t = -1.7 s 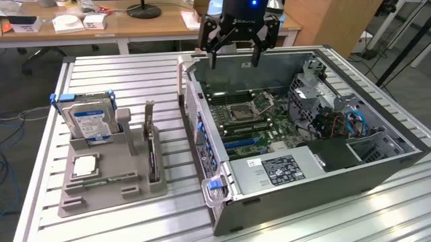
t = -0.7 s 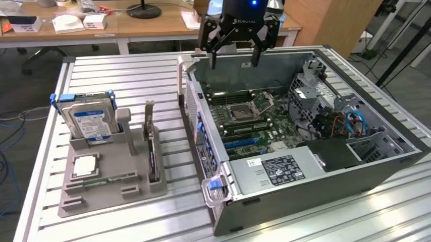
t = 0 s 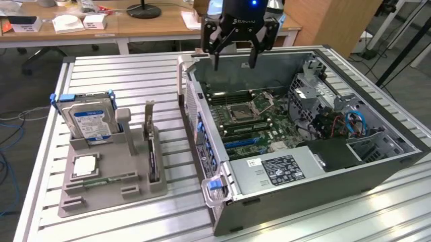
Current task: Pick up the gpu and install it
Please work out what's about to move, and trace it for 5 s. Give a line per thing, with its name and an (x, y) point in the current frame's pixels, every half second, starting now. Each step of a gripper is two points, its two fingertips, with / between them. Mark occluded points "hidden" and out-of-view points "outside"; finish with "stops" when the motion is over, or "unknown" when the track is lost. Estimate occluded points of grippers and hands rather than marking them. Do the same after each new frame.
gripper: (250, 66)/(215, 68) (245, 68)/(219, 70) (241, 69)/(223, 70) (237, 70)/(227, 71) (232, 71)/(232, 71) (232, 70)/(232, 71) (232, 70)/(232, 71) (231, 71)/(231, 71) (225, 71)/(225, 71) (217, 72)/(217, 72) (210, 73)/(210, 73)

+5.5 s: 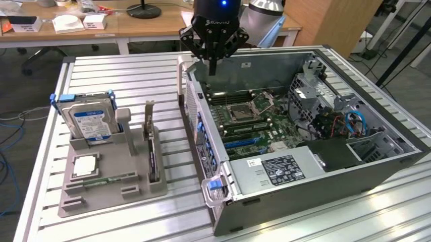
gripper: (210, 73)/(210, 73) (210, 73)/(209, 73) (207, 73)/(207, 73) (202, 74)/(201, 74) (198, 74)/(198, 74) (195, 75)/(195, 75) (191, 75)/(191, 75) (187, 75)/(187, 75) (183, 76)/(182, 76) (178, 76)/(178, 76) (174, 77)/(174, 77)

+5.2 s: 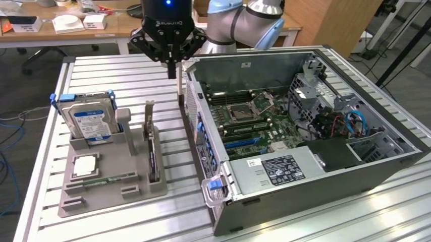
gripper: (172, 77)/(172, 77) (168, 77)/(167, 77) (162, 78)/(162, 78) (157, 78)/(157, 78) (152, 79)/(151, 79) (146, 79)/(146, 79) (141, 80)/(141, 80) (136, 80)/(136, 80) (134, 80)/(134, 80) (140, 81)/(140, 81) (140, 81)/(140, 81)

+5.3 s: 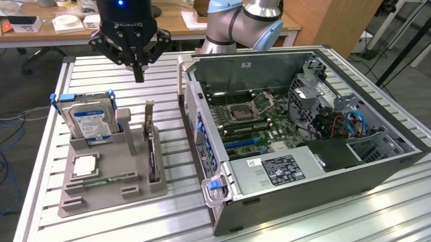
gripper: (140, 81)/(140, 81) (140, 81)/(140, 81) (144, 81)/(136, 81) (148, 80)/(131, 81) (150, 81)/(130, 82) (152, 90)/(131, 91) (154, 97)/(133, 98) (155, 103)/(134, 104) (156, 109)/(136, 111) (157, 114)/(136, 115) (158, 118)/(137, 120)

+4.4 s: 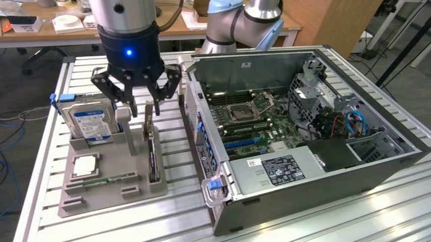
gripper: (157, 113)/(136, 114) (157, 117)/(137, 119) (158, 122)/(138, 124) (159, 126)/(139, 127) (159, 129)/(139, 130) (159, 133)/(140, 135) (160, 137)/(141, 139) (161, 140)/(142, 142) (163, 143)/(145, 145) (163, 146)/(145, 148) (164, 149)/(146, 151)

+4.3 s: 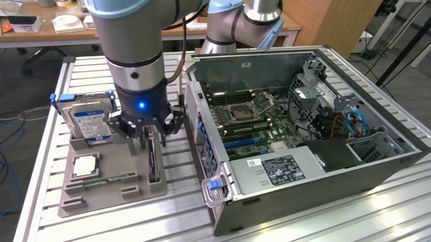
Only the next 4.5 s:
gripper: (163, 145)/(145, 147) (164, 148)/(145, 150) (164, 151)/(146, 153) (164, 153)/(146, 155) (162, 154)/(144, 156) (161, 153)/(144, 155) (162, 153)/(144, 155) (160, 153)/(146, 155) stops

